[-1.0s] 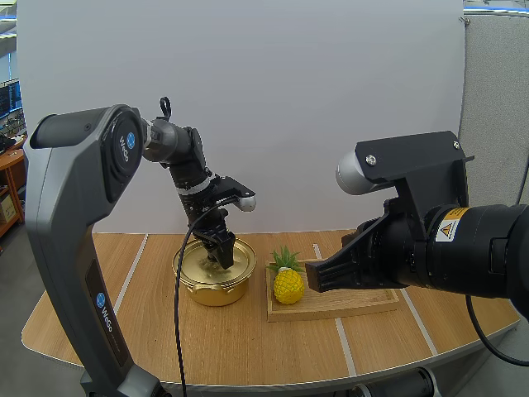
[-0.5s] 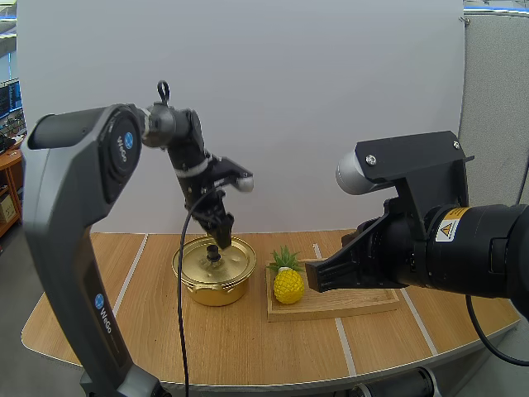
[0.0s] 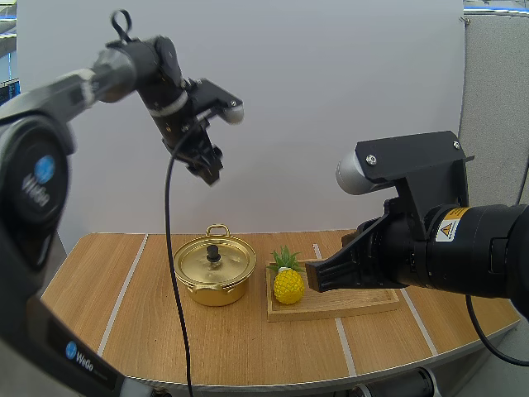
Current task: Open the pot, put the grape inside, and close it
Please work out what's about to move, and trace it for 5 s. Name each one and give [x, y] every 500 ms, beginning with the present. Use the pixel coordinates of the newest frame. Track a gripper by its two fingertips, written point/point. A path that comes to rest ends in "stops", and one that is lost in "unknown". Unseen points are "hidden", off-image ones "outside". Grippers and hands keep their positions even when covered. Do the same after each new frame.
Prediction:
left gripper: [212, 182]/[201, 168] [188, 98]/[161, 94] [147, 40]/[111, 56] [119, 49]/[79, 77] [132, 135]/[88, 138] [145, 222]/[96, 198] [163, 237]/[114, 205] [190, 283]/[143, 242] [191, 294]/[144, 254] [190, 313]/[143, 272] [191, 313]/[143, 273]
right gripper: [312, 277]/[347, 244] [310, 276]/[345, 244] [305, 271]/[339, 243] [311, 252]/[347, 228] [333, 220]/[375, 193] [355, 189]/[403, 157] [336, 251]/[381, 221] [323, 292]/[367, 254] [318, 311]/[361, 271] [314, 327]/[356, 285] [314, 327]/[356, 285]

